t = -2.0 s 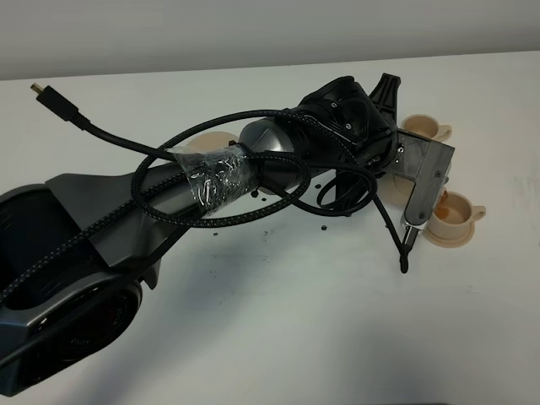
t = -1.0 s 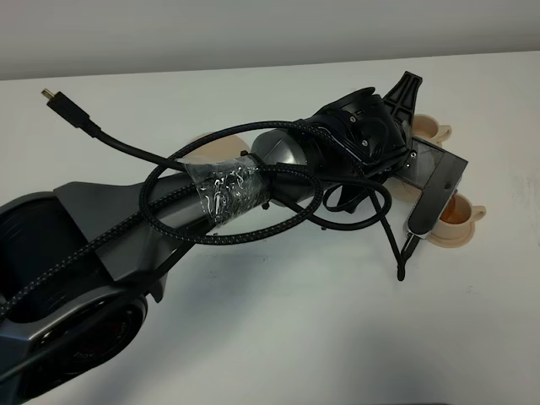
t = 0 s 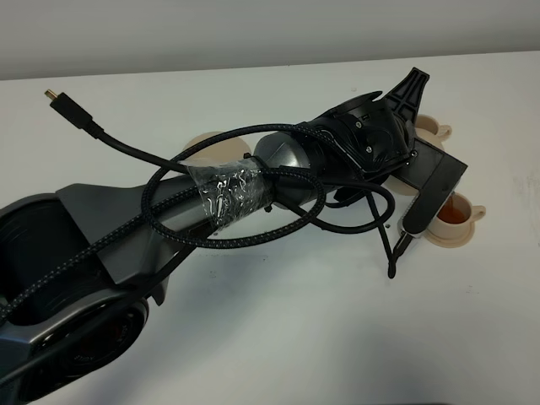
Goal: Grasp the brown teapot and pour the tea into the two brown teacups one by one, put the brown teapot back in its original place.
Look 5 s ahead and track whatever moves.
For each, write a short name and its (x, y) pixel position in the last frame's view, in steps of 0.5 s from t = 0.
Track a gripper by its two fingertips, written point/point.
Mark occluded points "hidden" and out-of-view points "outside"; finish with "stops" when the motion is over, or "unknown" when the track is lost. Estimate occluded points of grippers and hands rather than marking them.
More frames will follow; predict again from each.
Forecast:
brown teapot: (412, 162) (416, 157) (420, 153) (423, 148) (426, 147) (422, 148) (421, 149) (410, 163) (415, 152) (413, 181) (401, 205)
black robot gripper: (383, 146)/(389, 138) (388, 140)/(394, 133) (393, 135)/(400, 128) (398, 129)/(405, 123) (401, 127)/(408, 121) (396, 130)/(403, 123) (395, 131)/(402, 124) (381, 151)/(387, 143) (382, 145)/(385, 137) (375, 181)/(376, 173) (365, 210)/(362, 202)

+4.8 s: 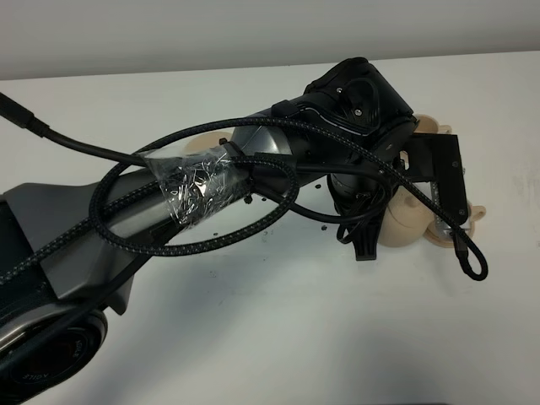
brown teapot: (402, 212) (399, 190) (380, 152) (359, 114) (364, 114) (357, 101) (369, 94) (380, 86) (385, 83) (386, 84) (388, 86)
black robot gripper: (365, 215)/(364, 207) (363, 199)/(359, 191) (345, 161)/(342, 154) (325, 117)/(322, 109) (328, 111)/(327, 103) (321, 98)/(320, 91) (332, 91)/(332, 83) (344, 84)/(343, 76) (349, 79)/(348, 72) (351, 79)/(351, 72) (354, 79)/(355, 72)

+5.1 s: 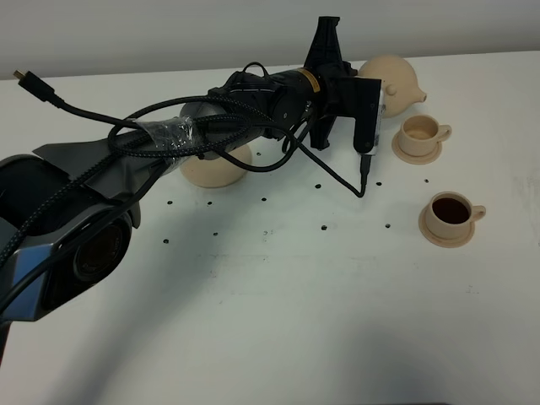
black robot gripper: (354, 79)/(355, 72) (355, 75)/(357, 68) (355, 75)/(357, 68) (353, 77)/(356, 69) (352, 77)/(355, 70) (359, 74)/(363, 66) (364, 72)/(368, 65) (364, 69)/(369, 62) (365, 65)/(370, 59) (366, 63)/(371, 56) (367, 60)/(372, 54)

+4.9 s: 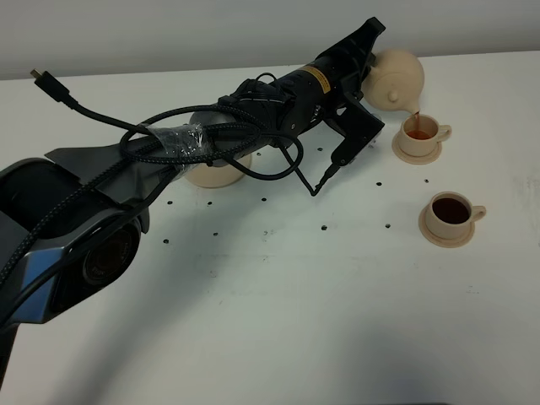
brown teapot: (393, 80) (395, 78) (396, 77) (396, 76) (396, 76) (396, 76) (396, 76) (396, 76) (400, 77) (406, 79) (408, 79)
black robot gripper: (367, 61)/(372, 54) (369, 59)/(374, 52) (370, 57)/(375, 50) (370, 57)/(375, 50) (370, 57)/(375, 50) (370, 56)/(376, 50) (371, 56)/(377, 50) (372, 55)/(377, 49) (375, 56)/(381, 50) (382, 58)/(388, 52) (384, 57)/(390, 51)

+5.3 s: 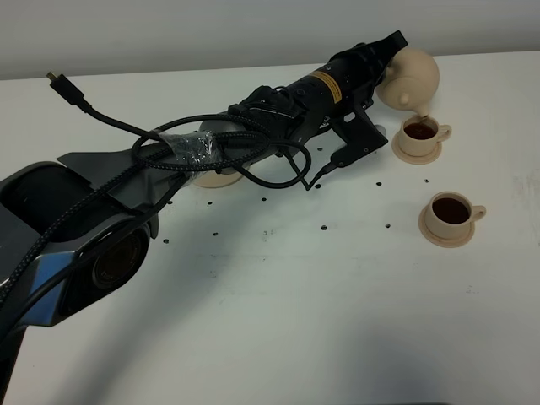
brown teapot: (408, 80) (408, 80) (408, 79) (410, 77) (406, 81) (401, 79) (394, 65) (366, 97) (342, 118) (340, 129) (351, 137)
black robot gripper: (385, 58)/(391, 52) (385, 57)/(391, 52) (385, 55)/(392, 50) (387, 53)/(394, 48) (382, 59)/(388, 53) (370, 65)/(374, 58) (357, 60)/(357, 52) (329, 102)/(327, 94) (309, 131)/(305, 124) (310, 146)/(305, 139) (321, 154)/(316, 147)

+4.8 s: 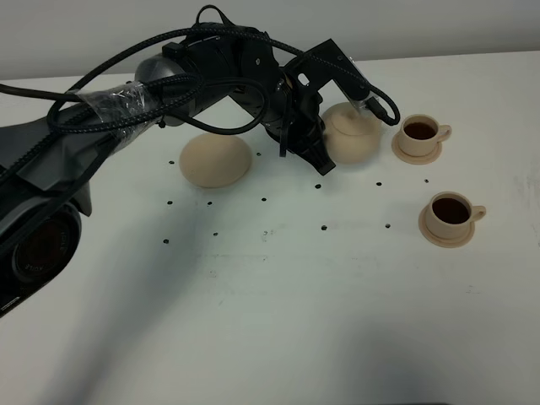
brown teapot: (351, 132) (349, 141) (291, 132) (234, 123) (194, 120) (206, 133) (212, 143) (212, 148) (212, 153) stops
black robot gripper: (321, 149)/(316, 143) (318, 158)/(313, 151) (263, 152)/(256, 147) (207, 147)/(199, 142) (169, 146)/(160, 143) (185, 161)/(177, 158) (196, 171)/(187, 168) (199, 177)/(190, 174) (199, 185)/(186, 181) (175, 211)/(148, 202) (128, 240)/(94, 230)

